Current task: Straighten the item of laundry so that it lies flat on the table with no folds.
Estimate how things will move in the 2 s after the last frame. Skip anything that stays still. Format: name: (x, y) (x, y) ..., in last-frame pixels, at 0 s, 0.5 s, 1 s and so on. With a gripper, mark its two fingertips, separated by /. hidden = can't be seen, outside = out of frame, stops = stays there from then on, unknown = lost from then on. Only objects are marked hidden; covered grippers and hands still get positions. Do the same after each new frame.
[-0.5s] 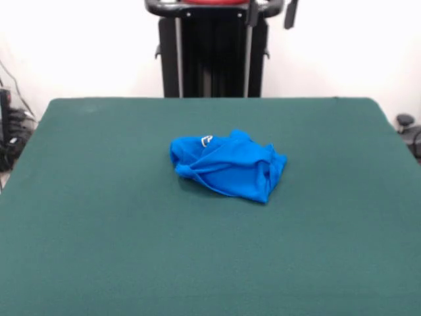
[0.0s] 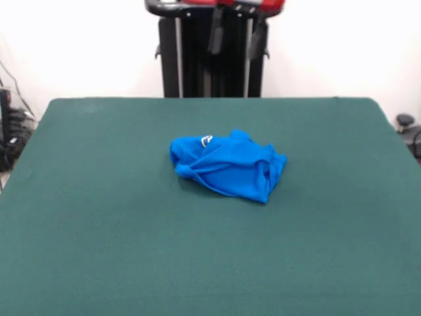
red gripper with black fingers: (214, 53)/(253, 58) (169, 89)/(204, 100) (110, 107)/(144, 120) (30, 109)/(53, 125) (0, 120)/(5, 138)

